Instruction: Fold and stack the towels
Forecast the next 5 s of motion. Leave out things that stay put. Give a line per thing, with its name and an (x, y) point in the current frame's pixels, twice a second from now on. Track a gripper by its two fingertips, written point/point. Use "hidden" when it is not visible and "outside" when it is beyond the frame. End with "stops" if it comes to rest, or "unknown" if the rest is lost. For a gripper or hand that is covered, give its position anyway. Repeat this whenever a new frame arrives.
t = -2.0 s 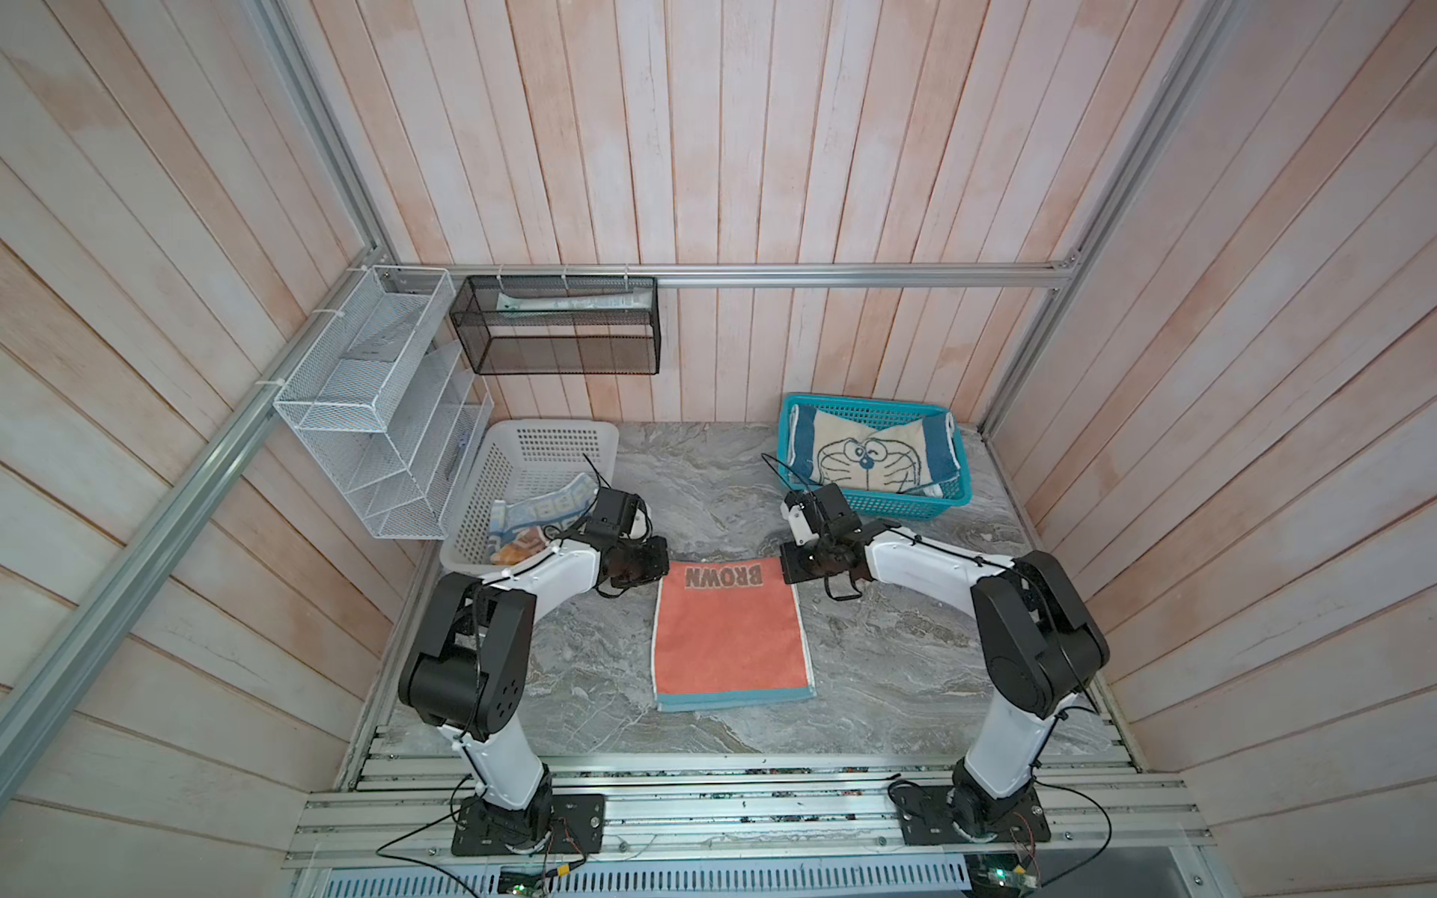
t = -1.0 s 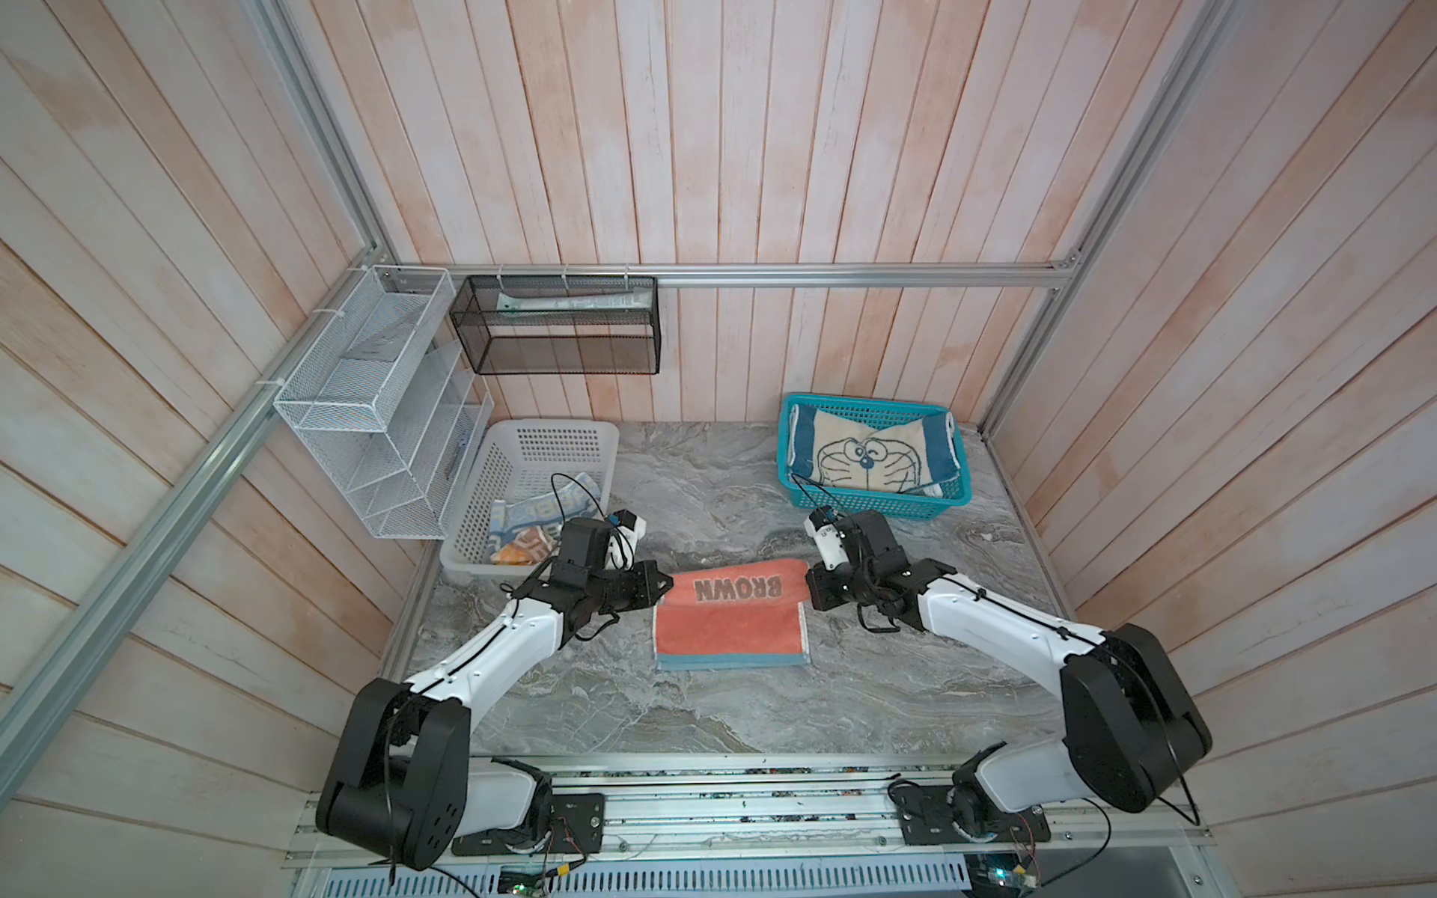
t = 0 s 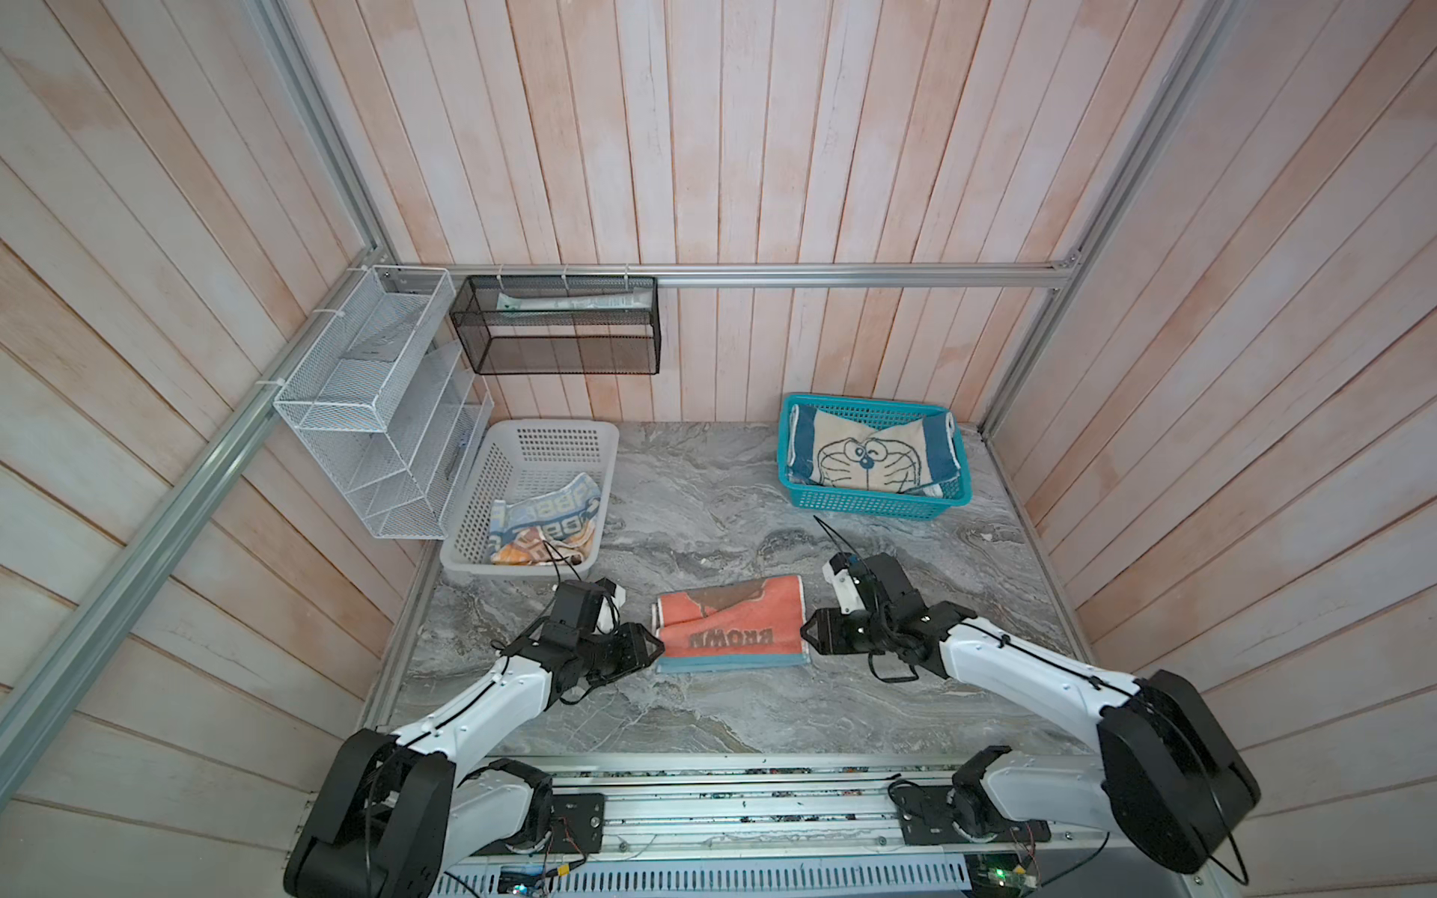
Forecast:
coral towel with BROWN lettering: (732, 622) (732, 613) (732, 605) (733, 605) (734, 618) (733, 619) (731, 618) (730, 616) (729, 498) (790, 424) (841, 427)
robot's left gripper: (644, 657)/(663, 648) (651, 639)/(670, 632) (659, 596)/(660, 596) (663, 555)/(664, 554) (649, 640)/(662, 631) (658, 629)/(672, 622) (752, 625)/(766, 620) (754, 639)/(767, 634) (717, 597)/(730, 591) (706, 600)/(719, 593) (703, 603)/(715, 596)
robot's right gripper: (802, 631)/(825, 631) (797, 627)/(799, 627) (803, 582)/(804, 582) (800, 540)/(800, 540) (812, 628)/(826, 630) (805, 621)/(825, 625) (789, 622)/(809, 629) (771, 626)/(772, 626) (737, 476)/(739, 476) (843, 428)/(844, 428) (864, 434)/(866, 434)

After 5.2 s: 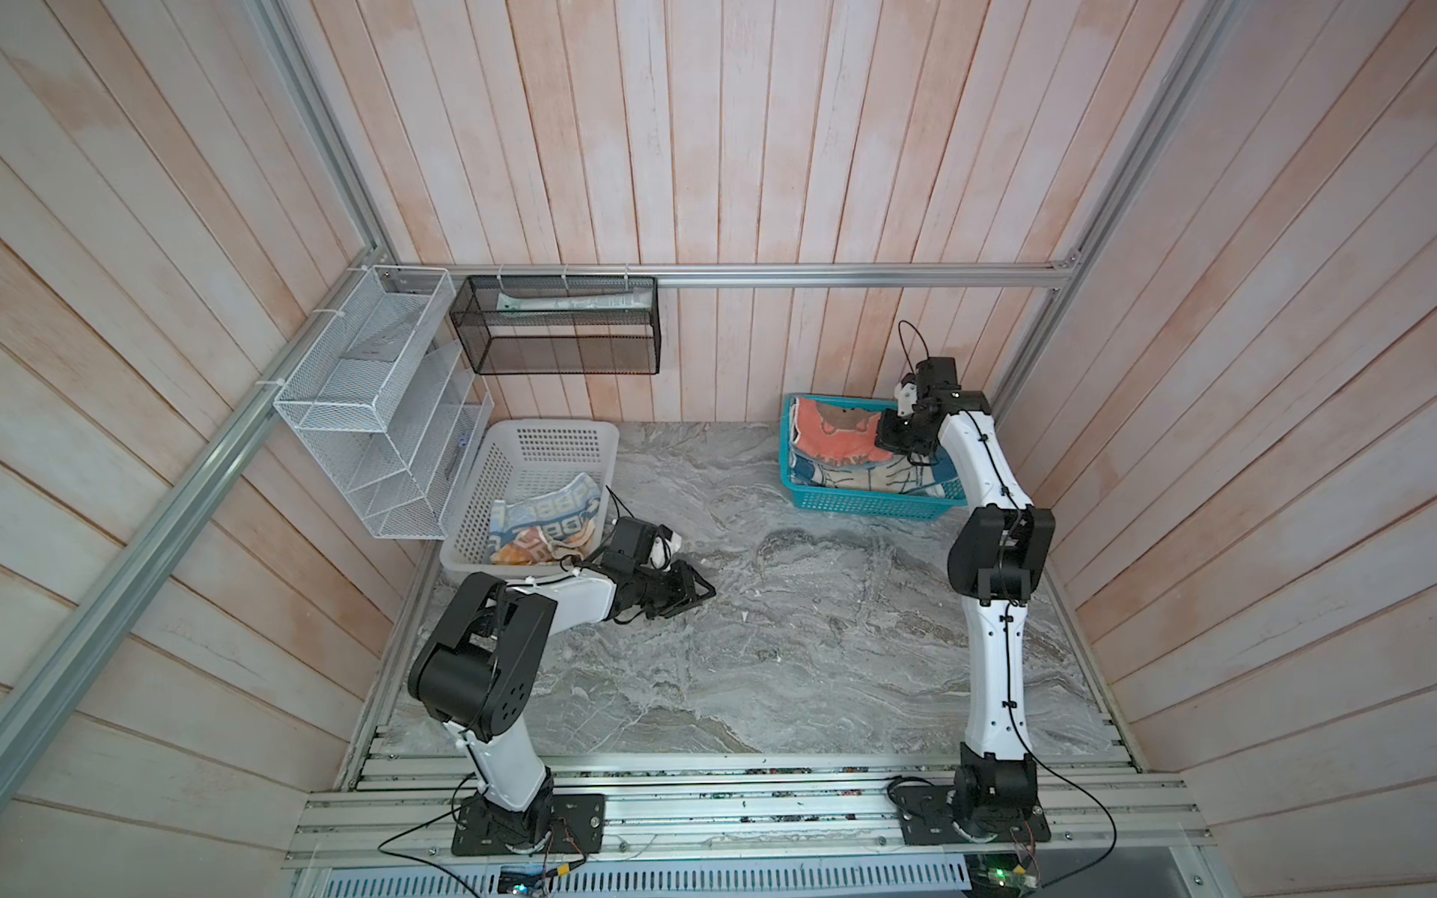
striped towel with RABBIT lettering: (546, 521) (546, 521) (546, 521) (546, 521) (547, 506) (578, 485) (732, 540) (790, 611) stops
robot's left gripper: (702, 600)/(715, 593) (699, 584)/(713, 578) (598, 499)/(627, 491) (522, 553)/(554, 542) (534, 496)/(536, 496) (536, 420)/(537, 420) (731, 444)/(734, 444) (662, 546)/(687, 543) (760, 672)/(788, 679) (759, 688)/(784, 694) (747, 663)/(747, 663)
robot's right gripper: (876, 442)/(877, 443) (895, 443)/(917, 447) (898, 406)/(922, 408) (818, 470)/(840, 468) (827, 458)/(848, 457) (826, 488)/(847, 488) (850, 505)/(871, 505) (842, 582)/(863, 582) (862, 618)/(893, 625) (871, 634)/(899, 643) (868, 630)/(868, 631)

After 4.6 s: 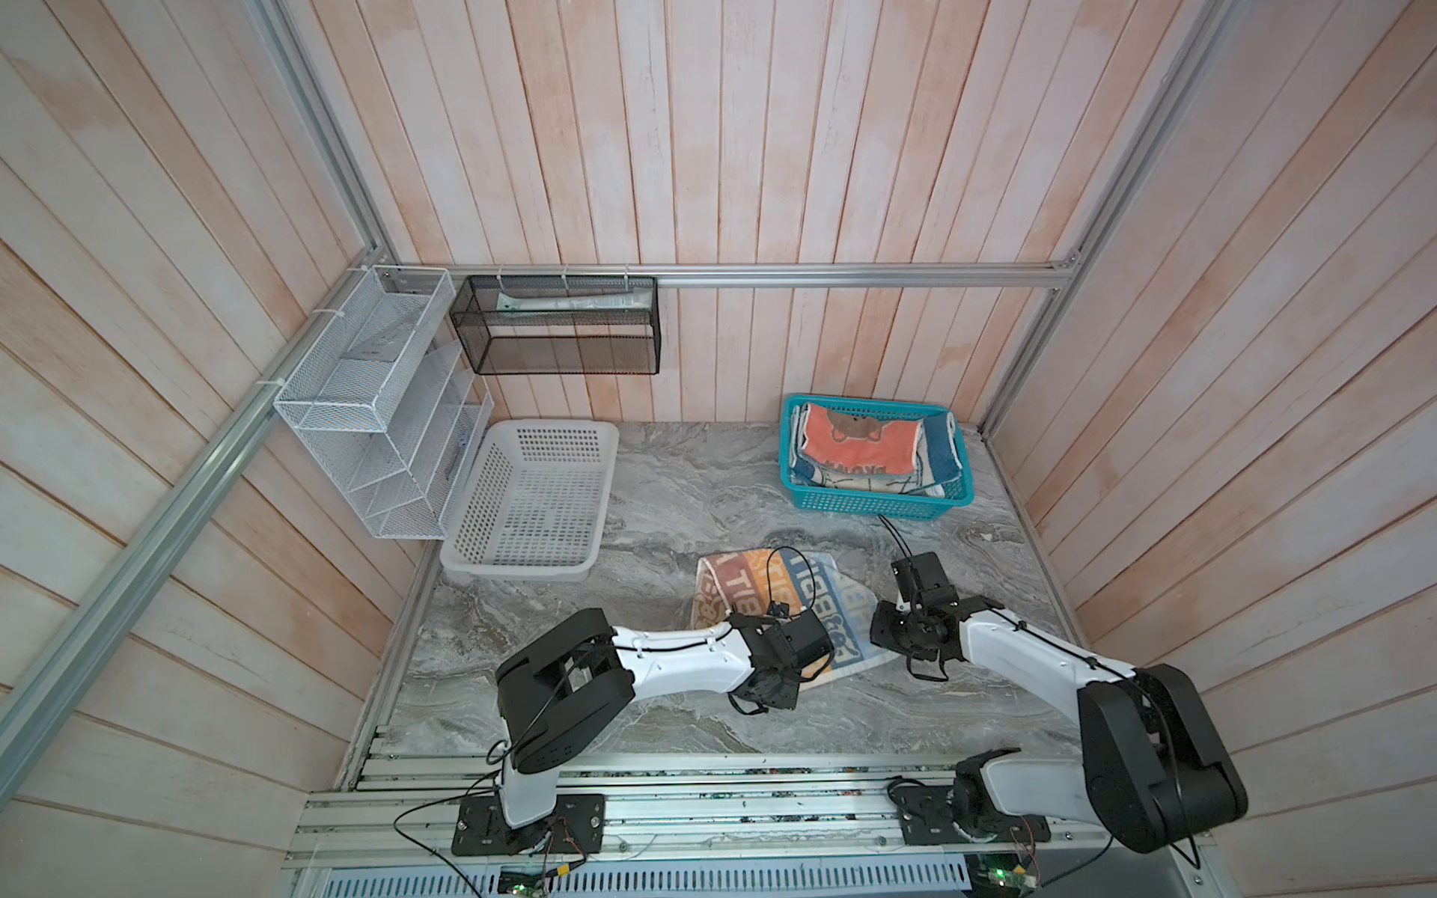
striped towel with RABBIT lettering: (790, 617) (779, 614) (764, 593) (734, 576) (730, 573) (732, 599) (735, 604) (739, 607) (744, 617) stops
robot's left gripper: (762, 688)/(777, 692) (744, 645)/(745, 645) (710, 535)/(710, 535) (649, 480)/(649, 480) (647, 492)/(647, 492) (666, 612)/(666, 612) (681, 616)/(681, 616) (680, 654)/(680, 654) (681, 667)/(685, 666) (669, 668)/(687, 662) (679, 675)/(695, 670)
robot's right gripper: (872, 632)/(892, 639) (867, 615)/(868, 615) (849, 533)/(850, 533) (797, 484)/(797, 485) (772, 465)/(773, 465) (795, 593)/(796, 593) (800, 576)/(801, 576) (806, 621)/(806, 621) (813, 634)/(820, 634) (812, 637)/(830, 637) (817, 653)/(827, 653)

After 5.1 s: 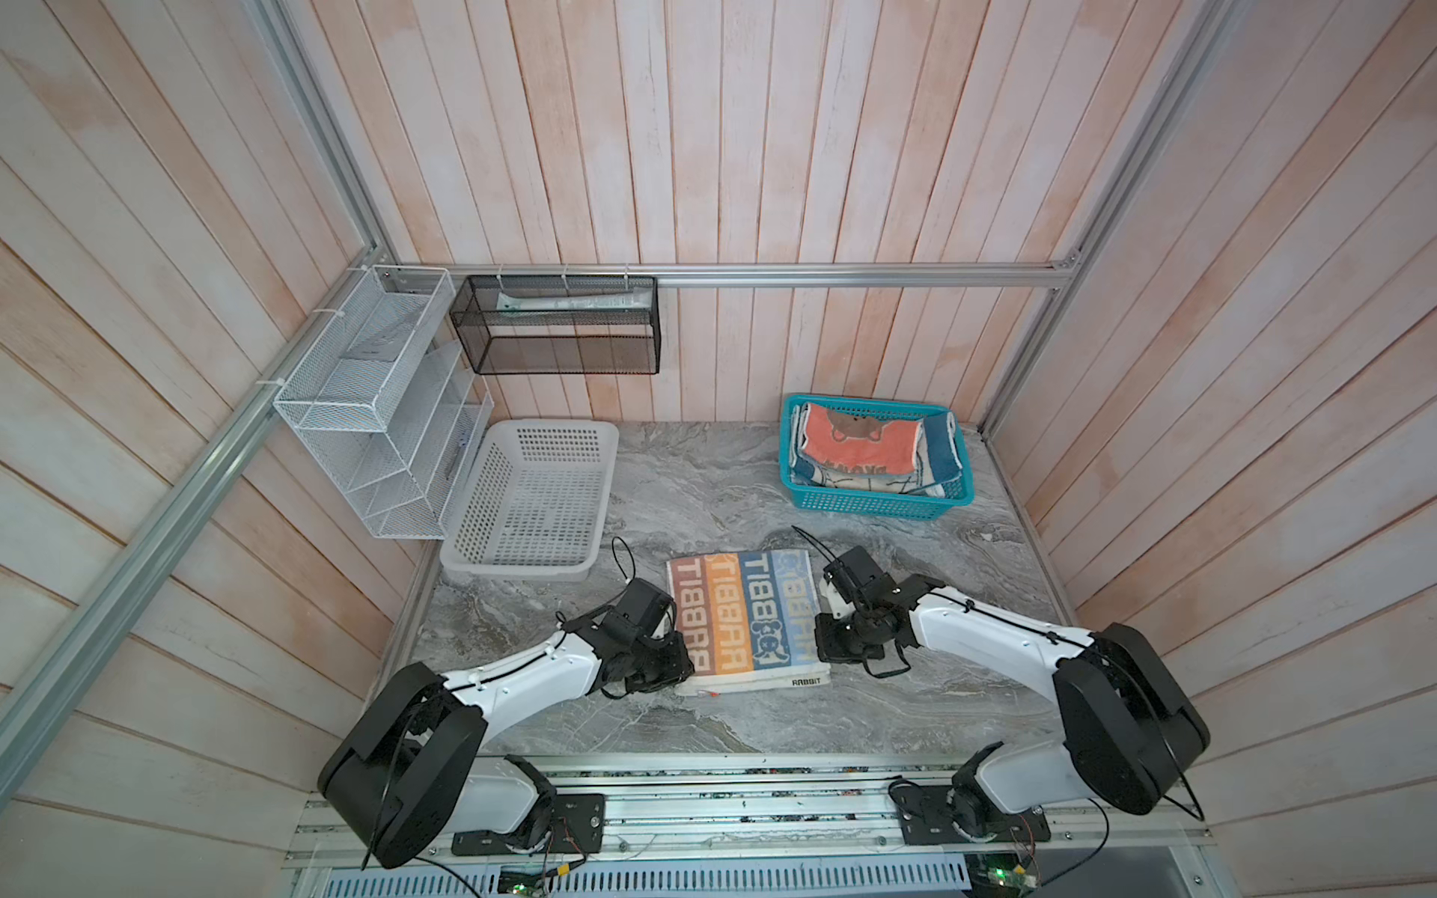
robot's left gripper: (683, 675)/(693, 671) (689, 662)/(689, 662) (686, 673)/(687, 673) (686, 673)/(686, 673) (687, 668)/(687, 668) (661, 688)/(684, 682) (654, 586)/(676, 579) (672, 579)/(679, 577) (682, 556)/(683, 556) (684, 571)/(684, 571) (676, 599)/(685, 599)
robot's right gripper: (819, 653)/(822, 653) (823, 636)/(823, 636) (815, 654)/(828, 655) (812, 646)/(813, 646) (817, 636)/(817, 636) (814, 660)/(838, 660) (803, 575)/(823, 577) (796, 567)/(804, 567) (803, 550)/(803, 550) (812, 576)/(813, 575) (816, 597)/(822, 597)

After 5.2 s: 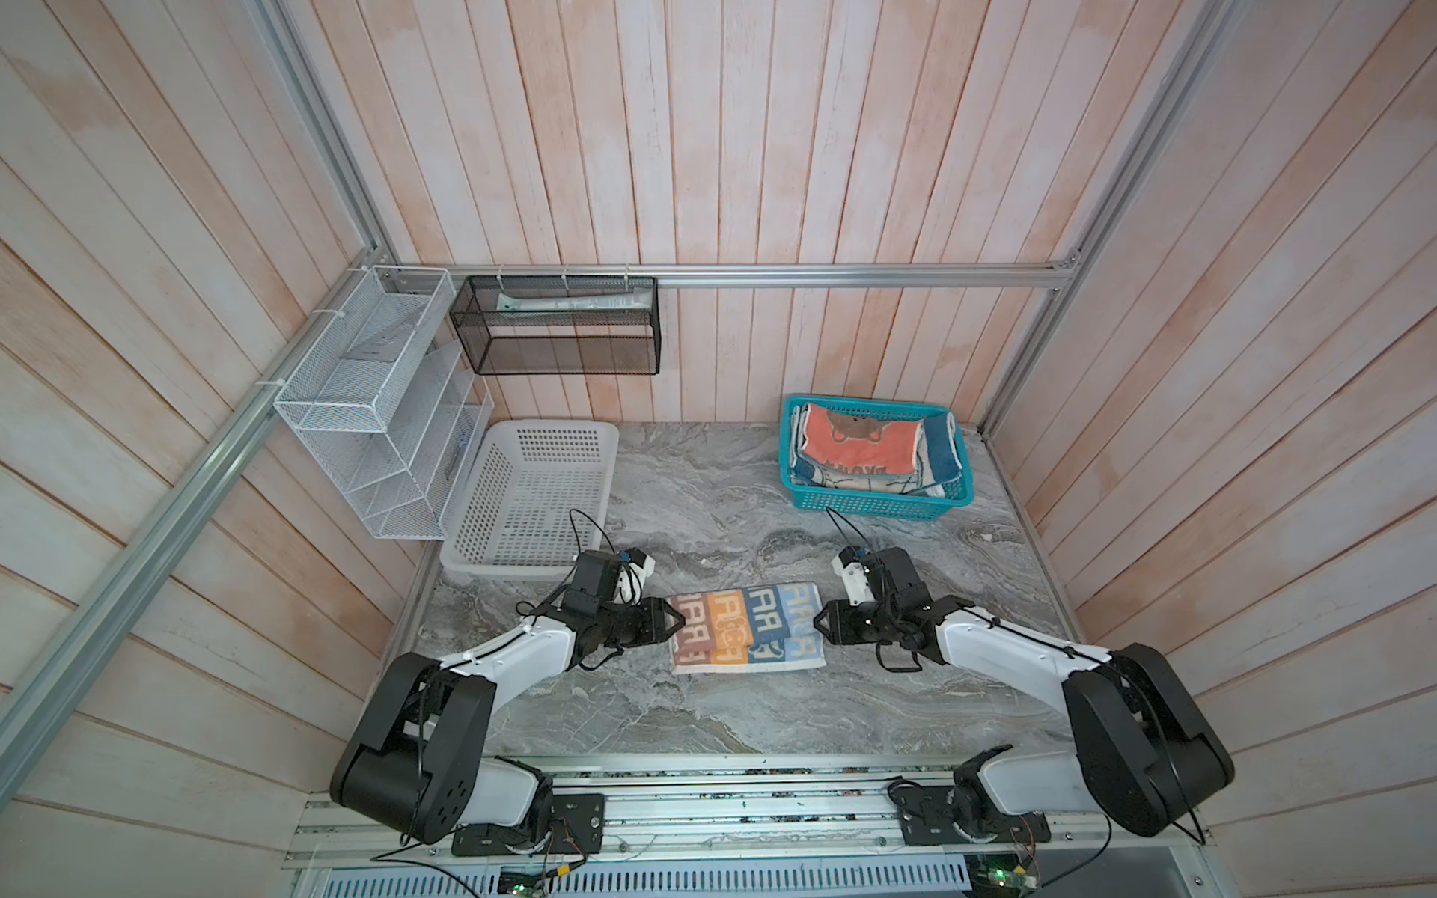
striped towel with RABBIT lettering: (748, 629) (747, 629) (746, 629) (746, 631) (743, 635) (744, 635) (740, 623) (739, 547) (783, 441) (848, 432) (860, 442)
robot's left gripper: (667, 624)/(684, 621) (673, 630)/(691, 625) (679, 639)/(680, 639) (674, 633)/(674, 633) (656, 649)/(672, 644) (758, 640)/(770, 638) (763, 644)/(775, 640) (714, 601)/(726, 596) (699, 593)/(710, 587) (696, 590)/(707, 584) (663, 523)/(688, 521)
robot's right gripper: (815, 622)/(834, 621) (809, 619)/(827, 619) (816, 617)/(817, 617) (820, 617)/(821, 617) (810, 648)/(842, 654) (791, 628)/(818, 636) (789, 632)/(789, 632) (767, 532)/(769, 533) (820, 396)/(822, 397) (896, 414)/(899, 415) (922, 439)/(952, 444)

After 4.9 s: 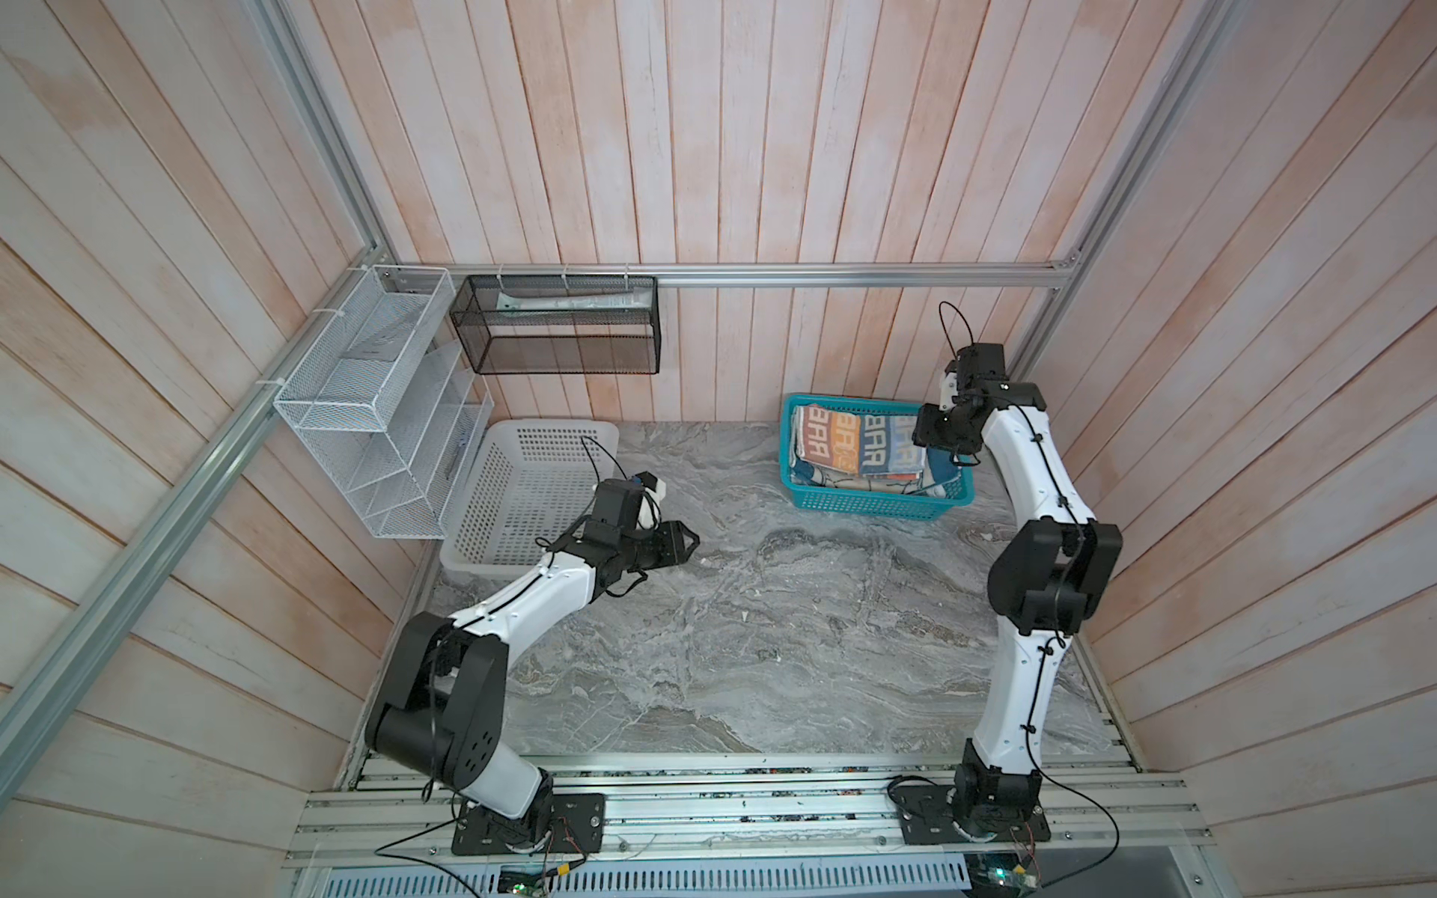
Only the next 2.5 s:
robot's left gripper: (678, 544)/(698, 541) (547, 488)/(607, 481) (495, 571)/(553, 559) (507, 560)/(562, 550) (524, 538)/(578, 535) (525, 538)/(579, 535)
robot's right gripper: (913, 436)/(940, 441) (972, 485)/(1037, 499) (942, 559)/(1000, 572) (930, 551)/(986, 559) (932, 534)/(987, 546) (933, 537)/(989, 549)

